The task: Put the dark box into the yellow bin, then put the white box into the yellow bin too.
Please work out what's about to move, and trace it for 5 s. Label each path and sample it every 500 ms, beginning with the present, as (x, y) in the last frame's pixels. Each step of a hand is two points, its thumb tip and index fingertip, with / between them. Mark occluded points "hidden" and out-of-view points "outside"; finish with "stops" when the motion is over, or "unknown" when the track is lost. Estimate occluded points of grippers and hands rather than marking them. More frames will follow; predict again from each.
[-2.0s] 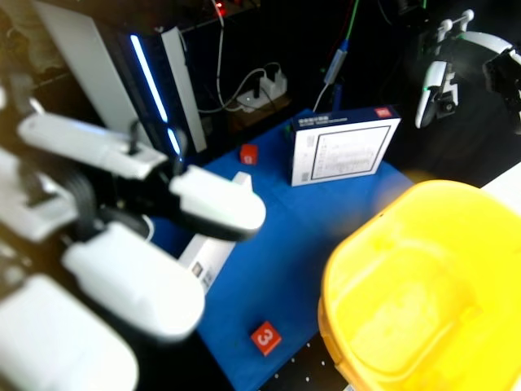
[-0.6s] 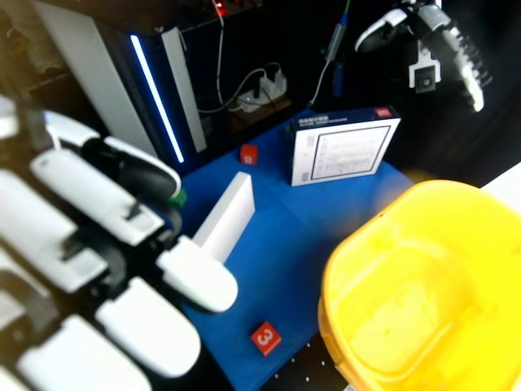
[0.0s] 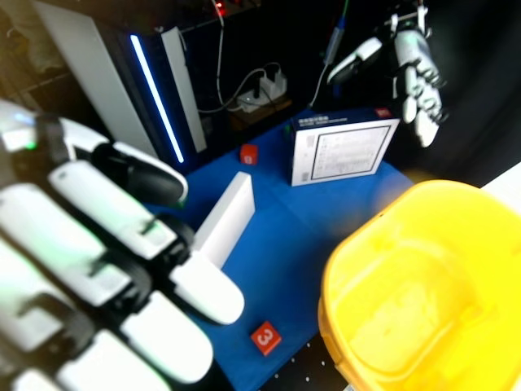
dark blue and white calculator box: (344, 146) (344, 146) (342, 146) (339, 147) (364, 127) (407, 94) (447, 88) (465, 104) (436, 195) (416, 307) (432, 310)
left robot hand: (182, 194)/(237, 314) (183, 196)/(237, 315) (184, 195)/(237, 316) (184, 194)/(236, 317) (201, 196)/(260, 308) (228, 200)/(301, 293) (260, 203)/(341, 264) (284, 204)/(369, 235) (291, 202)/(376, 225) (285, 200)/(367, 222) (262, 199)/(337, 223)
right robot hand: (329, 81)/(409, 120) (322, 101)/(392, 147) (333, 106)/(377, 146) (344, 112)/(362, 145) (375, 98)/(389, 122) (418, 72)/(444, 84) (458, 67)/(492, 75) (477, 80)/(515, 87) (463, 96)/(515, 107) (450, 106)/(519, 119) (447, 111)/(519, 116)

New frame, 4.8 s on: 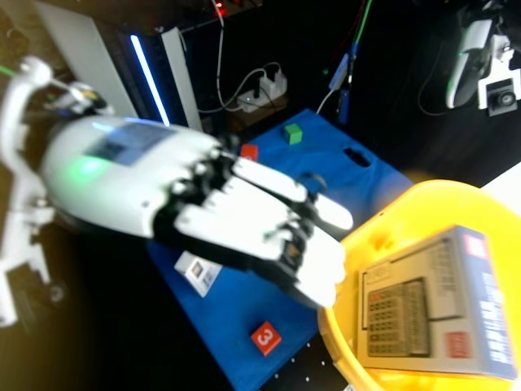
dark blue and white calculator box: (434, 305) (430, 318) (427, 327) stops
slim white box: (217, 234) (217, 234) (217, 234) (217, 234) (218, 234) (223, 236) (247, 231) (285, 208) (307, 217) (353, 221) (387, 240)
left robot hand: (273, 200)/(350, 223) (246, 197)/(318, 222) (223, 196)/(292, 222) (218, 201)/(287, 227) (213, 207)/(276, 232) (210, 216)/(242, 238) (228, 212)/(270, 232) (260, 200)/(316, 210) (274, 213)/(346, 213) (307, 214)/(404, 209) (336, 209)/(458, 199)
right robot hand: (451, 106)/(519, 114) (440, 118)/(519, 119) (432, 126)/(519, 121) (433, 118)/(519, 115) (438, 110)/(519, 108) (457, 95)/(519, 98) (462, 99)/(519, 102) (448, 109)/(519, 106) (429, 118)/(519, 113) (423, 119)/(519, 116) (419, 116)/(519, 117)

